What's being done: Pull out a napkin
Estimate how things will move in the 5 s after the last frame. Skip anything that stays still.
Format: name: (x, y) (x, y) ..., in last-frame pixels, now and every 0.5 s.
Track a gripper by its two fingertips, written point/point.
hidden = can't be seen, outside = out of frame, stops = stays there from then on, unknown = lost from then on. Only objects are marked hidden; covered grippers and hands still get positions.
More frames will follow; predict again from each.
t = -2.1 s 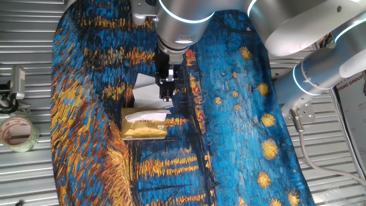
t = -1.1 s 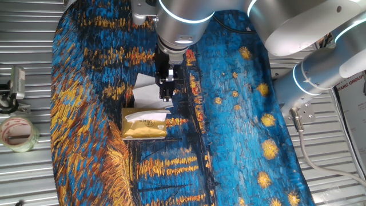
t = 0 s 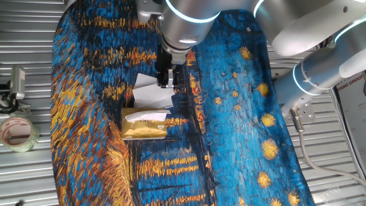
gripper: (161, 86)/(160, 79) (161, 82)/(161, 82) (159, 86)/(159, 86) (160, 87)/(160, 87) (160, 93)/(159, 83) (159, 99)/(158, 87) (159, 101)/(158, 89) (158, 99)/(158, 91) (157, 99)/(157, 93) (156, 100)/(156, 94) (155, 102)/(154, 96)

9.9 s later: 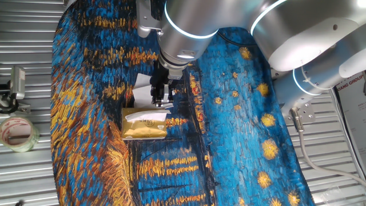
gripper: (155, 102)/(154, 96) (155, 102)/(154, 96) (156, 103)/(156, 97) (155, 109)/(154, 103) (154, 112)/(154, 106) (154, 114)/(154, 104) (154, 119)/(153, 100) (153, 121)/(152, 102) (152, 122)/(152, 103) (151, 123)/(151, 105) (149, 120)/(149, 108)

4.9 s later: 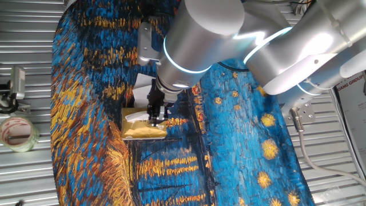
gripper: (151, 120)/(151, 108) (148, 121)/(148, 109) (148, 121)/(148, 109) (148, 118)/(148, 112) (149, 116)/(149, 114) (148, 115)/(148, 115) (149, 114)/(149, 114) (149, 113)/(149, 113) (150, 111)/(150, 111) (151, 110)/(151, 110) (152, 109)/(152, 109)

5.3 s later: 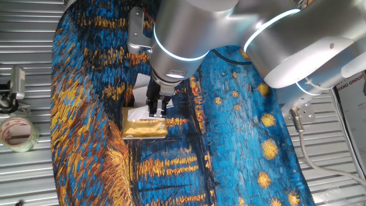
white paper napkin: (148, 113) (148, 113) (149, 112) (150, 112) (150, 112) (152, 112) (152, 113) (154, 113) (156, 113) stops
gripper: (152, 109)/(152, 109) (153, 109)/(153, 109) (155, 108)/(155, 108) (156, 108)/(156, 108) (157, 108)/(157, 108) (159, 108)/(159, 108) (160, 108)/(160, 108) (161, 108)/(161, 108) (162, 108)/(162, 108) (164, 108)/(164, 108) (166, 108)/(166, 108)

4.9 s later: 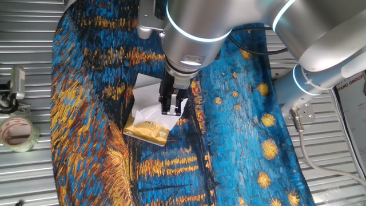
white paper napkin: (159, 114) (160, 113) (162, 113) (162, 114) (163, 113) (162, 110) (162, 107) (162, 104) (162, 100) (162, 96) (161, 90)
gripper: (165, 108)/(165, 108) (167, 107)/(167, 107) (169, 107)/(169, 107) (169, 107)/(169, 107) (169, 105)/(169, 105) (167, 101)/(167, 101) (168, 95)/(168, 95) (169, 90)/(169, 90) (169, 84)/(169, 84) (167, 81)/(167, 81) (166, 75)/(166, 75)

